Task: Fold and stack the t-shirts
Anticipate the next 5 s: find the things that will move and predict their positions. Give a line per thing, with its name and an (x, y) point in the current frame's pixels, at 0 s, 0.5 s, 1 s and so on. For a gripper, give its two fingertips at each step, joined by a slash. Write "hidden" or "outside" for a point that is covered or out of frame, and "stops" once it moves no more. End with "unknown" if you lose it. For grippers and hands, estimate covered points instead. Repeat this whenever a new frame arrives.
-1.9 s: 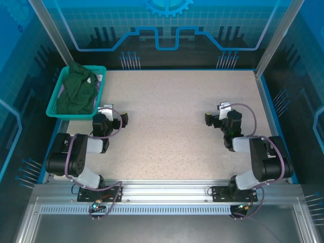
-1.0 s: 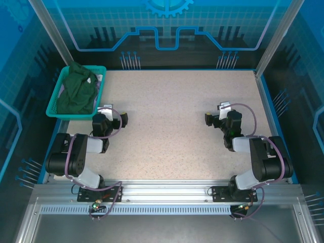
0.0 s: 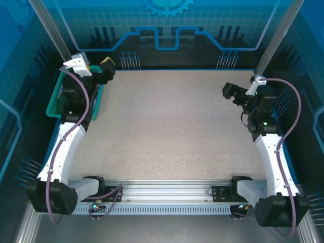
dark green t-shirt: (77, 90) (77, 90) (77, 90) (79, 86) (87, 73) (171, 100) (179, 105) (179, 105) (179, 105) (178, 105) (173, 107)
robot's left gripper: (89, 63)/(108, 59) (88, 61)/(101, 48) (80, 86)/(89, 75) (87, 90)/(89, 88) (84, 48)/(84, 47) (151, 68)/(169, 60) (146, 113)/(158, 105) (168, 129)/(177, 121) (176, 128)/(179, 126) (175, 116)/(175, 116) (153, 98)/(153, 98)
robot's right gripper: (227, 85)/(245, 90) (170, 116)/(186, 115) (158, 140)/(173, 134) (158, 140)/(172, 133) (159, 138)/(174, 132) (180, 110)/(197, 111) (205, 119)/(216, 125) (207, 124)/(217, 131) (208, 128)/(212, 131) (208, 124)/(209, 124) (206, 116)/(213, 121)

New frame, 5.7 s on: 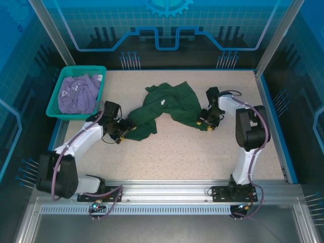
dark green t-shirt: (166, 110) (166, 110) (166, 110) (166, 110) (177, 114) (184, 117) (184, 118) (184, 118) (186, 118) (200, 115) (215, 111)
robot's left gripper: (125, 137)/(134, 129) (147, 117)/(161, 113) (148, 119)/(160, 122) (154, 113)/(155, 113) (181, 109)/(181, 109) (197, 126)/(197, 126) (197, 126)/(197, 126) (196, 126)/(196, 126) (189, 123)/(196, 124) (154, 121)/(162, 114) (174, 125)/(182, 117)
robot's right gripper: (199, 124)/(207, 128) (200, 124)/(208, 128) (202, 124)/(211, 129) (197, 124)/(205, 128) (199, 118)/(207, 124) (202, 118)/(209, 127) (198, 117)/(202, 125) (195, 119)/(198, 124) (196, 120)/(196, 120) (215, 96)/(215, 97) (229, 85)/(229, 85)

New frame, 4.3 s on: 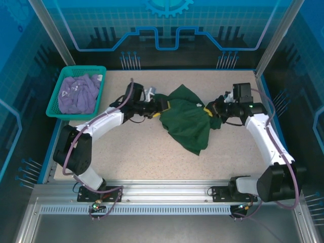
dark green t-shirt: (188, 118) (217, 111) (213, 111) (212, 112) (211, 109) (201, 78) (181, 85) (181, 103) (188, 121) (190, 128) (190, 128)
robot's left gripper: (162, 113)/(170, 108) (161, 123)/(169, 115) (184, 127)/(190, 118) (186, 115)/(192, 110) (184, 106)/(185, 106) (156, 45)/(156, 45) (138, 18)/(138, 18) (161, 76)/(174, 74) (143, 90)/(156, 87) (149, 120)/(159, 122) (145, 125)/(153, 128)
robot's right gripper: (205, 109)/(205, 109) (228, 83)/(228, 83) (230, 85)/(230, 85) (230, 85)/(230, 85) (233, 83)/(233, 83) (241, 53)/(241, 53) (246, 52)/(247, 52) (243, 111)/(244, 112) (233, 107)/(242, 115) (204, 113)/(210, 117) (199, 115)/(206, 119)

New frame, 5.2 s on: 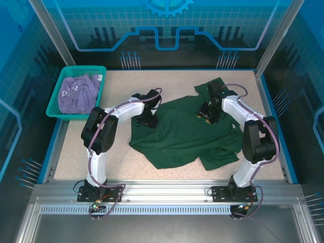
dark green t-shirt: (190, 128) (190, 128) (190, 128) (189, 127) (188, 126) (187, 125) (187, 123) (186, 116) stops
robot's left gripper: (145, 124)/(152, 127) (145, 124)/(151, 126) (148, 126)/(148, 126) (148, 114)/(149, 115) (126, 80)/(136, 81) (147, 96)/(151, 96) (147, 103)/(150, 102) (134, 93)/(143, 90) (131, 97)/(143, 90) (132, 144)/(142, 139) (135, 138)/(140, 134)
robot's right gripper: (199, 117)/(205, 120) (199, 118)/(205, 121) (199, 118)/(204, 121) (201, 116)/(206, 119) (203, 103)/(208, 107) (206, 95)/(210, 99) (205, 90)/(208, 93) (200, 73)/(204, 82) (202, 84)/(213, 94) (219, 147)/(229, 155) (215, 158)/(223, 166)

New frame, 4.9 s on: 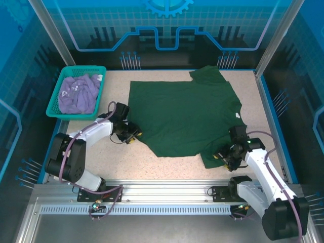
robot's left gripper: (134, 139)/(140, 135) (134, 141)/(138, 136) (135, 141)/(138, 138) (134, 141)/(138, 138) (136, 138)/(138, 136) (135, 136)/(135, 136) (127, 137)/(128, 136) (123, 137)/(130, 131) (130, 155)/(133, 153) (139, 158)/(143, 153) (141, 157)/(144, 153)
robot's right gripper: (216, 157)/(224, 165) (214, 158)/(223, 166) (212, 157)/(219, 164) (212, 158)/(218, 163) (212, 158)/(218, 163) (215, 156)/(216, 156) (220, 150)/(220, 150) (222, 145)/(223, 145) (222, 149)/(222, 149) (221, 147)/(221, 147) (221, 146)/(221, 146)

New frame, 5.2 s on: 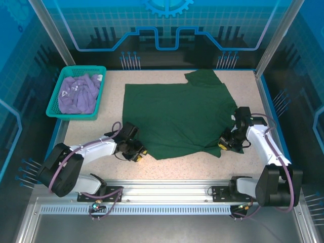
dark green t-shirt: (182, 116) (182, 116) (182, 116) (182, 116) (181, 119) (181, 121) (182, 124) (180, 119) (178, 112) (177, 110) (177, 110)
robot's left gripper: (141, 157)/(145, 153) (142, 157)/(145, 154) (143, 155)/(146, 154) (145, 154)/(145, 153) (136, 148)/(136, 147) (122, 159)/(123, 159) (124, 135)/(128, 133) (141, 118)/(143, 117) (138, 101)/(141, 100) (132, 96)/(143, 91) (128, 141)/(136, 136)
robot's right gripper: (220, 146)/(221, 146) (220, 146)/(220, 146) (220, 146)/(220, 146) (220, 146)/(220, 146) (221, 139)/(222, 140) (216, 158)/(219, 159) (217, 135)/(226, 141) (209, 113)/(215, 116) (201, 95)/(207, 100) (204, 90)/(214, 98) (230, 131)/(237, 138)

